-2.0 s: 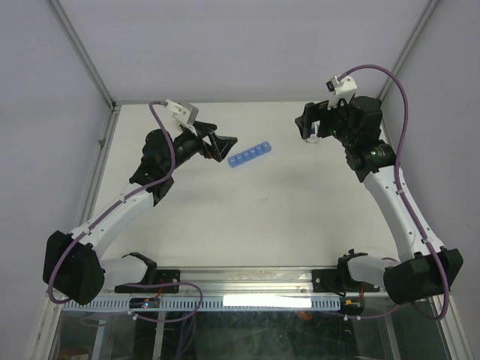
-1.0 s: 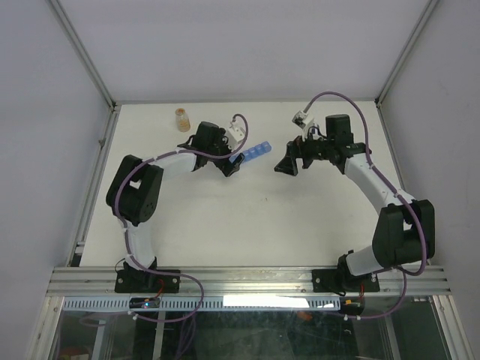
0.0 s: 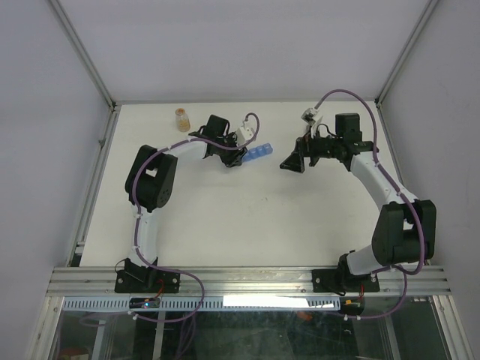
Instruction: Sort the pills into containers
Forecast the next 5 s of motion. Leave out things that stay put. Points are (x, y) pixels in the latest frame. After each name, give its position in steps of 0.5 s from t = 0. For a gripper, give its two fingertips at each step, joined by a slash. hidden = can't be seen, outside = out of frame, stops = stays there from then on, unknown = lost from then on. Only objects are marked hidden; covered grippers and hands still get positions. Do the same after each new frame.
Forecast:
blue pill organizer: (251, 155) (261, 186) (269, 205) (272, 209) stops
robot's left gripper: (238, 157)/(242, 164) (247, 187)/(247, 195) (256, 203)/(256, 212) (258, 206)/(259, 216) (254, 208)/(255, 220) stops
robot's right gripper: (281, 165)/(291, 154) (290, 195)/(293, 172) (289, 215)/(286, 191) (288, 216)/(286, 193) (287, 218)/(284, 196) (284, 216)/(281, 197) (283, 216)/(281, 202) (283, 214)/(281, 204) (283, 213)/(282, 203) (283, 212)/(283, 202) (282, 202)/(284, 192)

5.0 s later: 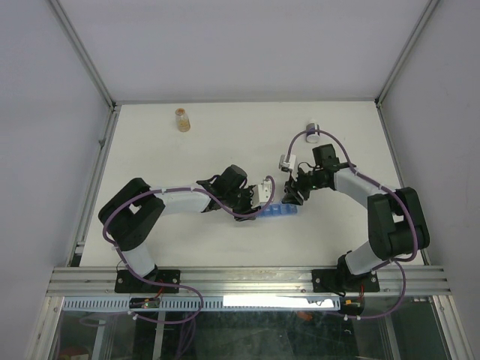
white pill bottle with dark label: (313, 132) (313, 132) (313, 132) (313, 132) (313, 132) (313, 132) (313, 132) (313, 132) (311, 137) (302, 151) (294, 165)
robot's left gripper: (255, 208)/(256, 218) (255, 209)/(255, 218) (255, 209)/(255, 218) (255, 208)/(256, 219) (254, 189)/(260, 214) (234, 158)/(247, 172) (215, 156)/(236, 165) (212, 159)/(234, 168) (215, 160)/(235, 170) (230, 161)/(238, 180) (255, 155)/(260, 180)
robot's right gripper: (282, 201)/(284, 191) (283, 195)/(287, 187) (283, 197)/(286, 190) (287, 184)/(293, 172) (300, 170)/(309, 160) (313, 150)/(332, 142) (307, 122)/(326, 120) (308, 136)/(323, 136) (308, 138)/(319, 137) (305, 137)/(313, 131) (290, 176)/(290, 163)

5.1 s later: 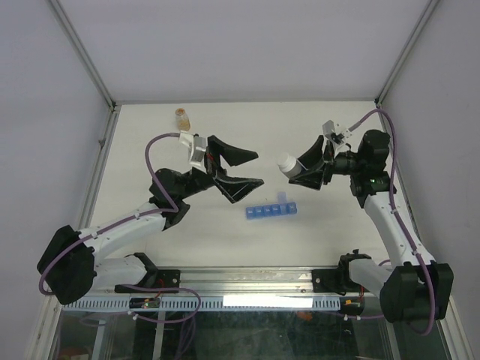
white pill bottle with dark label: (293, 167) (287, 174) (285, 174) (285, 173) (284, 172) (284, 172) (284, 173) (284, 173) (284, 179) (284, 182) (284, 183)
robot's left gripper: (256, 153)/(263, 178) (278, 162)/(284, 185) (286, 169)/(290, 181) (283, 168)/(288, 179) (285, 167)/(290, 177) (285, 167)/(290, 176) (284, 167)/(290, 177) (284, 167)/(290, 177) (252, 152)/(263, 178) (262, 162)/(265, 190) (273, 167)/(273, 190)
robot's right gripper: (289, 178)/(288, 166) (285, 188)/(283, 175) (285, 189)/(282, 175) (281, 190)/(280, 170) (277, 190)/(276, 172) (277, 190)/(276, 172) (278, 189)/(278, 173) (278, 189)/(277, 175) (279, 191)/(277, 178) (279, 197)/(277, 182) (279, 197)/(277, 183)

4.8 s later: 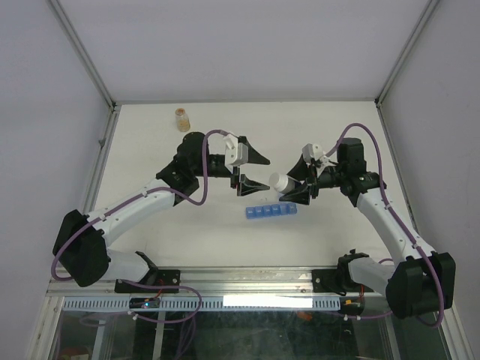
robot's left gripper: (270, 163)/(270, 186) (278, 172)/(278, 191) (277, 175)/(278, 185) (275, 173)/(280, 177) (260, 173)/(274, 189) (265, 161)/(266, 190) (273, 167)/(271, 188) (276, 170)/(273, 188) (277, 173)/(275, 183) (276, 175)/(278, 183) (274, 175)/(282, 183)

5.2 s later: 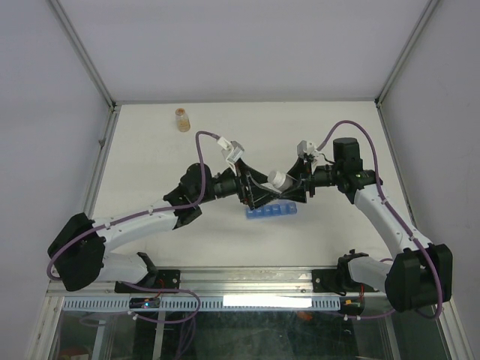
robot's left gripper: (269, 178)/(280, 193) (255, 169)/(259, 198) (274, 163)/(273, 185) (280, 171)/(278, 188) (283, 176)/(282, 186) (285, 172)/(290, 178) (276, 173)/(289, 188) (258, 167)/(270, 192) (248, 169)/(255, 194) (255, 170)/(259, 195) (265, 165)/(267, 193)

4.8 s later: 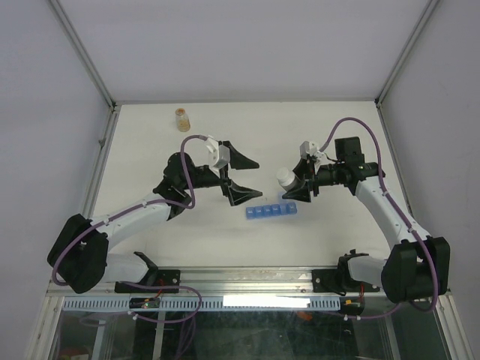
robot's left gripper: (260, 166)/(263, 193) (274, 162)/(274, 186) (284, 169)/(282, 189) (284, 168)/(284, 183) (286, 171)/(287, 180) (280, 172)/(287, 178) (272, 165)/(286, 181) (268, 159)/(270, 184) (282, 163)/(281, 187) (285, 167)/(285, 181) (287, 170)/(287, 180)

